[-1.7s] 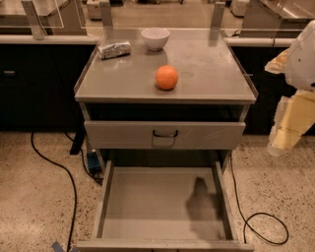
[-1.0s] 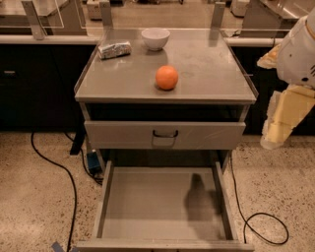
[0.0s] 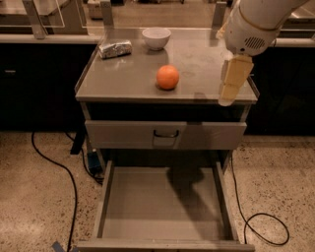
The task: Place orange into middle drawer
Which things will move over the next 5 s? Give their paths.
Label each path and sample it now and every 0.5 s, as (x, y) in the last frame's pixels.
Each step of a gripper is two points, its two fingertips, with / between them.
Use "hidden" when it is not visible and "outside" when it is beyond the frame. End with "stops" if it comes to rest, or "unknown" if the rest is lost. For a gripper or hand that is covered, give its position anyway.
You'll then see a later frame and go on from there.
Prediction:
robot gripper with yellow fingers: (225, 102)/(218, 36) (214, 96)/(210, 37) (203, 89)/(202, 39) (195, 86)/(192, 40) (179, 85)/(173, 42) (167, 86)/(158, 45) (168, 88)/(161, 47) (168, 90)/(163, 50) (167, 90)/(164, 53) (166, 87)/(164, 56) (165, 83)/(163, 62)

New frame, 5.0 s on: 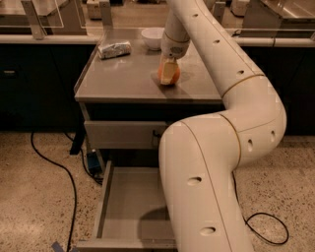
orange: (169, 73) (168, 73) (168, 72) (169, 73) (173, 75) (176, 77) (177, 91) (176, 109) (174, 122) (175, 147) (176, 166)
robot gripper with yellow fingers: (165, 83)/(163, 62) (164, 83)/(163, 61) (164, 82)/(162, 61) (165, 83)/(163, 60) (169, 86)/(165, 62) (174, 89)/(167, 63) (176, 104)/(166, 77) (175, 122)/(165, 94) (172, 135)/(163, 107) (172, 160)/(165, 132) (172, 181)/(167, 152)

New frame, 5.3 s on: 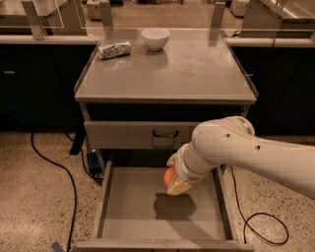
orange: (176, 178) (173, 185) (165, 203) (165, 212) (167, 214) (168, 213) (170, 211) (165, 208) stops
robot gripper with yellow fingers: (171, 193)/(168, 164) (168, 199)/(165, 171) (161, 216)/(158, 189) (160, 225)/(160, 199) (158, 227)/(162, 201) (158, 227)/(163, 201) (160, 224)/(165, 199) (156, 218)/(161, 197) stops

